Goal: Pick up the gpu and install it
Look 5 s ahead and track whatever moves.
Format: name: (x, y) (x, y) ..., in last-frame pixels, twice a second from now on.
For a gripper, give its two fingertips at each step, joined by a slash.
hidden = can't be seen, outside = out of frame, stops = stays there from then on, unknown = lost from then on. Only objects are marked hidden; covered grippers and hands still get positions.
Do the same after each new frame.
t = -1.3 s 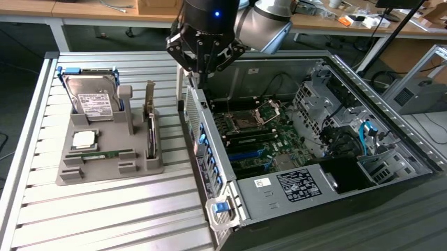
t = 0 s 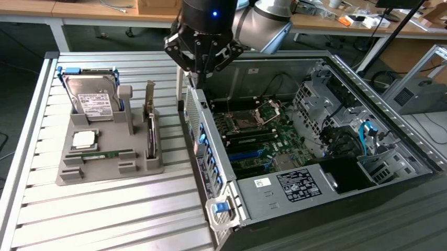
gripper: (199, 85)/(199, 85) (199, 85)/(199, 85) (198, 85)/(198, 85) (198, 85)/(197, 85) (197, 85)/(197, 85) (196, 85)/(196, 85) (196, 85)/(196, 85) (195, 85)/(195, 85) (193, 85)/(193, 85) (190, 85)/(190, 85) (188, 85)/(188, 85)

